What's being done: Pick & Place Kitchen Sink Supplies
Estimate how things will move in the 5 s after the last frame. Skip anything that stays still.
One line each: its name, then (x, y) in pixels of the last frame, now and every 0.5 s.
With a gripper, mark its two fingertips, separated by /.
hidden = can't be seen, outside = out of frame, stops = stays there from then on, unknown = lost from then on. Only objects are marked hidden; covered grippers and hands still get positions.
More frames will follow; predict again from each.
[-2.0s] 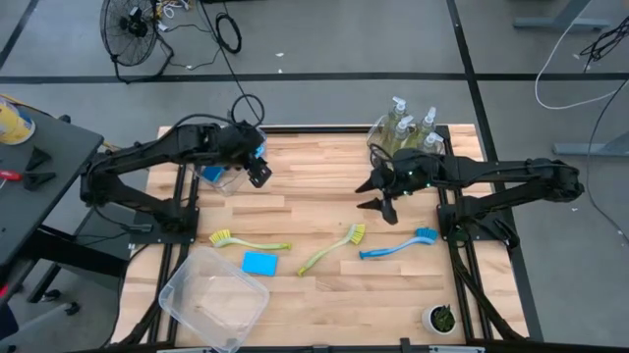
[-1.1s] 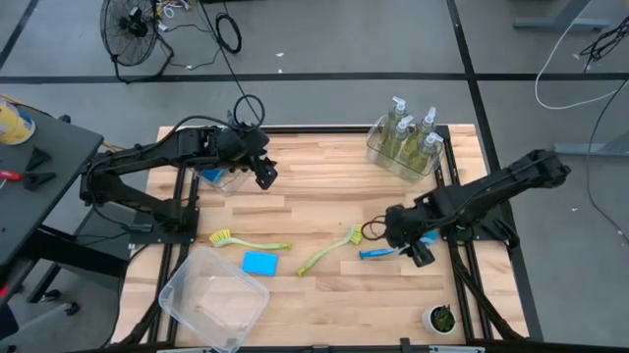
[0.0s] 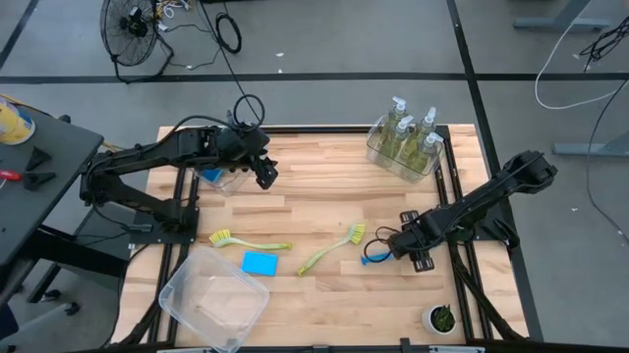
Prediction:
blue dish brush: (401, 245) (401, 245) (397, 244) (380, 231) (354, 212) (327, 172) (320, 150) (314, 145) (308, 150) stops
robot's left gripper: (267, 152)/(277, 163) (268, 152)/(277, 163) (268, 152)/(278, 163) (266, 149)/(275, 159) (278, 144)/(285, 156) (284, 122)/(291, 134) (295, 131)/(296, 144) (309, 132)/(311, 149) (311, 129)/(315, 144) (310, 128)/(312, 134) (310, 129)/(312, 134)
robot's right gripper: (412, 253)/(408, 239) (411, 252)/(409, 244) (408, 252)/(407, 250) (391, 248)/(391, 245) (365, 224)/(365, 222) (329, 187)/(330, 185) (319, 153)/(320, 151) (303, 158)/(304, 156) (301, 161)/(302, 159) stops

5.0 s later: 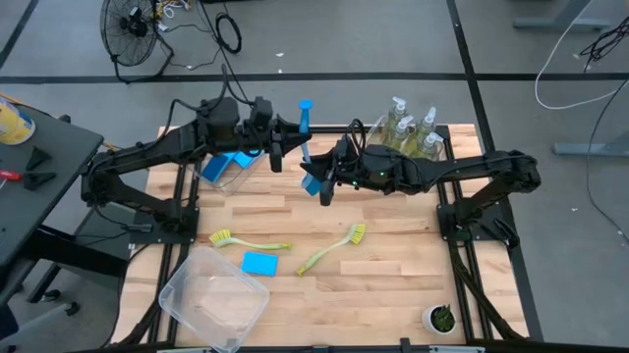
blue dish brush: (308, 150) (278, 175) (249, 200) (212, 245) (175, 265) (166, 276) (175, 282) (185, 287) (182, 296) (199, 305) (212, 302)
robot's left gripper: (310, 129)/(312, 134) (291, 126)/(294, 132) (258, 156)/(260, 160) (234, 225)/(234, 229) (198, 264)/(197, 269) (197, 274)/(194, 280) (204, 287)/(201, 293) (209, 297)/(205, 303) (207, 299)/(205, 307) (203, 293)/(198, 312) (209, 277)/(205, 295)
robot's right gripper: (301, 164)/(303, 159) (300, 169)/(307, 155) (320, 158)/(325, 144) (322, 158)/(327, 145) (322, 160)/(327, 146) (322, 161)/(327, 147) (323, 162)/(328, 149) (324, 166)/(329, 153) stops

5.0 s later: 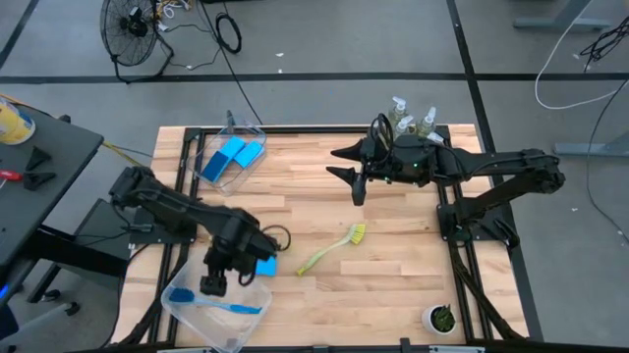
green dish brush: (333, 248) (333, 248) (333, 248) (333, 248) (333, 248) (333, 248) (332, 248) (331, 248) (330, 248) (326, 234) (324, 221)
robot's left gripper: (209, 277)/(205, 295) (230, 239)/(233, 257) (267, 215)/(272, 232) (288, 204)/(293, 220) (286, 193)/(291, 210) (276, 171)/(283, 190) stops
robot's right gripper: (327, 167)/(331, 153) (330, 167)/(335, 153) (347, 184)/(349, 170) (359, 211)/(355, 197) (351, 225)/(345, 212) (348, 241)/(341, 229) (345, 251)/(338, 240) (345, 248)/(338, 237) (343, 244)/(341, 241) (340, 234)/(339, 231) (338, 221)/(338, 218)

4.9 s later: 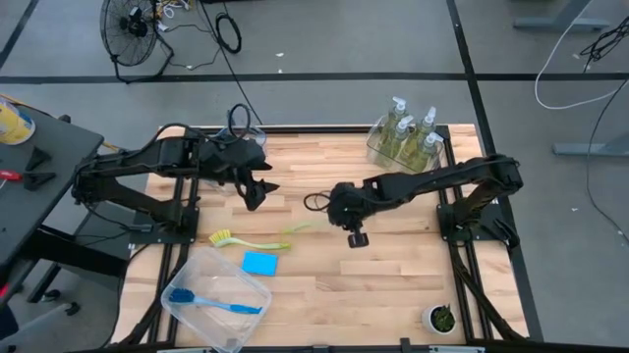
green dish brush: (323, 224) (327, 211) (327, 195) (316, 167) (308, 160) (307, 166) (307, 171) (307, 174) (305, 175) (296, 180) (276, 200)
robot's left gripper: (272, 168)/(279, 187) (272, 166)/(279, 184) (277, 152)/(283, 174) (279, 148)/(282, 171) (284, 144)/(286, 166) (290, 149)/(288, 170) (292, 152)/(290, 168) (292, 162)/(291, 167) (292, 160)/(292, 165) (286, 165)/(285, 169) (270, 190)/(270, 195)
robot's right gripper: (338, 225)/(337, 221) (348, 211)/(348, 208) (338, 204)/(339, 201) (324, 176)/(326, 175) (316, 171)/(317, 169) (314, 176)/(315, 174) (315, 178)/(316, 177) (315, 179)/(316, 178) (314, 179)/(315, 176) (313, 168)/(315, 164) (321, 152)/(323, 148)

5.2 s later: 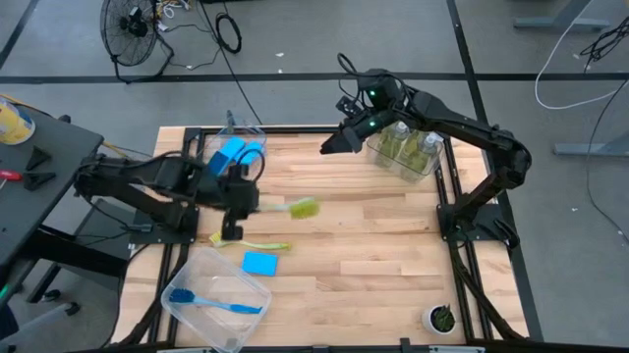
green dish brush: (268, 208) (251, 260) (247, 300) (242, 306) (245, 301) (248, 296) stops
robot's left gripper: (261, 207)/(260, 211) (240, 258)/(238, 262) (236, 285)/(234, 291) (231, 294)/(230, 299) (227, 293)/(226, 297) (225, 283)/(220, 303) (222, 266)/(215, 286) (223, 233)/(220, 250) (236, 205)/(237, 220) (247, 197)/(249, 212) (248, 213)/(246, 228)
robot's right gripper: (321, 152)/(323, 148) (320, 149)/(323, 144) (319, 149)/(323, 144) (319, 152)/(322, 146) (319, 155)/(322, 149) (319, 155)/(322, 149) (321, 158)/(322, 150) (316, 178)/(316, 168) (313, 193)/(310, 177) (314, 215)/(309, 200) (317, 219)/(313, 204)

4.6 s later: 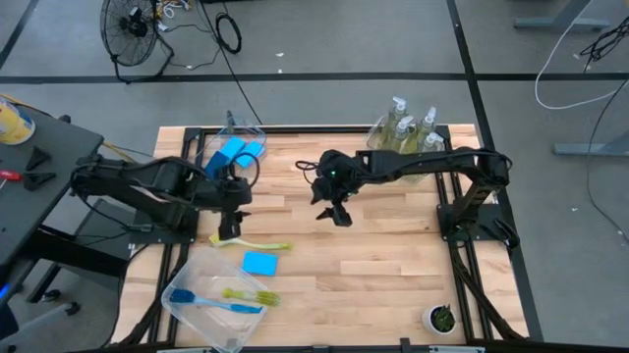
robot's left gripper: (248, 198)/(250, 214) (250, 216)/(246, 230) (262, 205)/(258, 217) (276, 220)/(272, 231) (277, 233)/(274, 244) (267, 235)/(265, 246) (266, 235)/(264, 246) (274, 240)/(272, 252) (270, 240)/(268, 251) (270, 243)/(268, 251) (265, 245)/(264, 250)
robot's right gripper: (317, 218)/(312, 203) (314, 218)/(310, 203) (317, 219)/(314, 204) (321, 215)/(319, 200) (327, 212)/(325, 197) (346, 202)/(343, 186) (355, 185)/(355, 168) (357, 180)/(358, 163) stops

